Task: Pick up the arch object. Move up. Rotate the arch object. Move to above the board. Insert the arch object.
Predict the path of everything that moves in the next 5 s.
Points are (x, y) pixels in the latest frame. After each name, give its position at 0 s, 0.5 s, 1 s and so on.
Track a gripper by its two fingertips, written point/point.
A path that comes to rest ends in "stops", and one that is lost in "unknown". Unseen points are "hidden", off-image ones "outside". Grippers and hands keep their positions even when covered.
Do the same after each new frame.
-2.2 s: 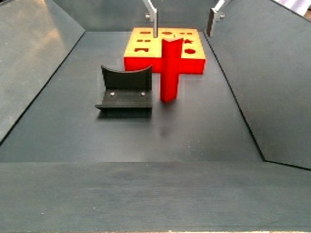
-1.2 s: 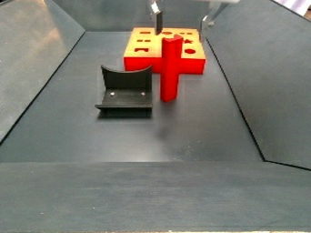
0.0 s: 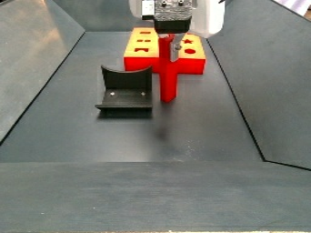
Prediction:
red arch peg: (169, 69) (168, 69) (166, 69) (179, 47) (191, 26) (199, 19) (198, 20) (199, 23) (200, 26) (198, 44) (195, 59)
gripper: (163, 56)/(175, 61) (162, 55)/(175, 61) (161, 55)/(173, 61) (162, 32)/(175, 37) (186, 4)/(202, 8) outside outside outside (194, 2)/(214, 2) (190, 33)/(208, 32) (187, 56)/(203, 56)

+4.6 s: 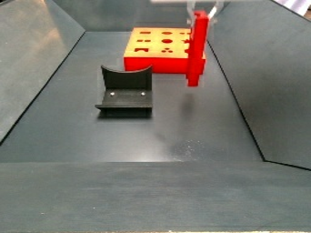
red arch peg: (197, 49) (194, 62) (193, 67) (193, 67) (193, 67) (193, 67) (193, 67) (193, 67) (193, 67) (193, 67) (186, 50)
gripper: (189, 38)/(207, 38) (179, 57)/(210, 57) (177, 40)/(216, 40) (180, 22)/(223, 25) (182, 22)/(222, 29) (185, 20)/(219, 31) (190, 19)/(214, 33) (196, 18)/(207, 34) (196, 31)/(204, 47) (194, 53)/(198, 64) (189, 36)/(190, 42)

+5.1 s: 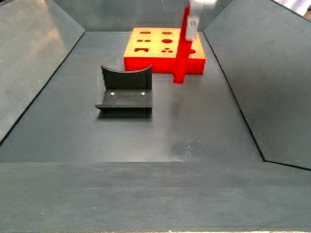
red arch peg: (184, 45) (178, 17) (177, 5) hidden hidden hidden hidden hidden hidden hidden (148, 24)
gripper: (188, 29)/(189, 35) outside/(185, 3) outside outside outside outside outside outside outside outside (140, 7)/(154, 7)

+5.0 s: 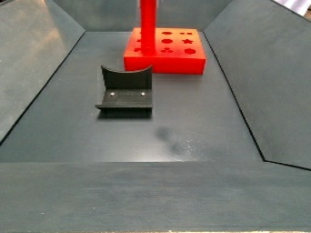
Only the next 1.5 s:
red arch peg: (148, 24) (139, 22) (144, 28) (145, 38)
gripper: (140, 7)/(154, 7) (130, 9)/(143, 10) (137, 15)/(150, 15) (138, 29)/(151, 30)

